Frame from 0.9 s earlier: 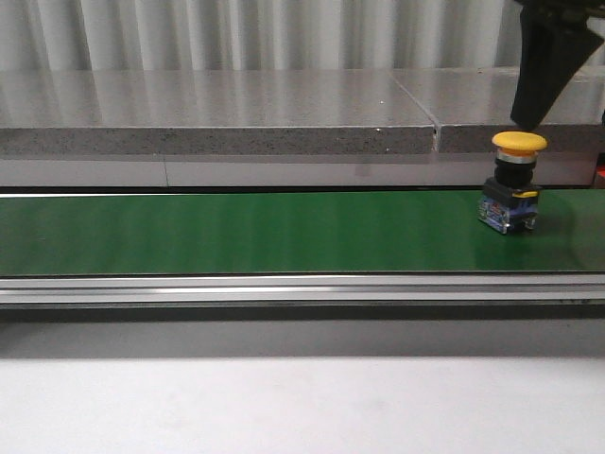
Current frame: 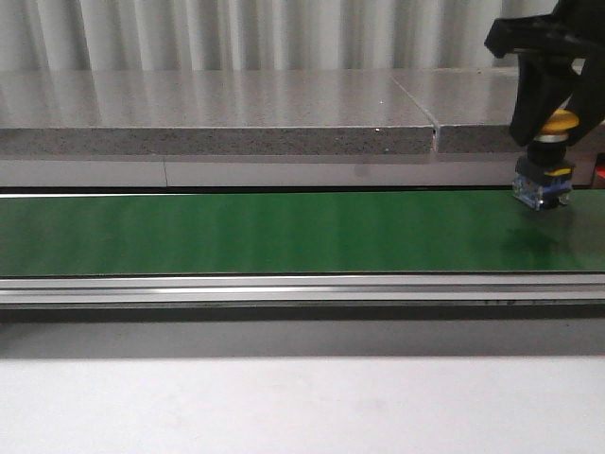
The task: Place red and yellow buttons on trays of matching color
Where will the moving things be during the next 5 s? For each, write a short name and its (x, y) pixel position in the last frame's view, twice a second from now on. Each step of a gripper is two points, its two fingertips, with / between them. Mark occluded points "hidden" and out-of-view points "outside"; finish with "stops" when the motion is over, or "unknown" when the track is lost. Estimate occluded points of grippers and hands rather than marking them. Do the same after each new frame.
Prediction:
robot's right gripper: (539, 141)/(579, 141) outside outside outside outside outside outside outside outside outside outside

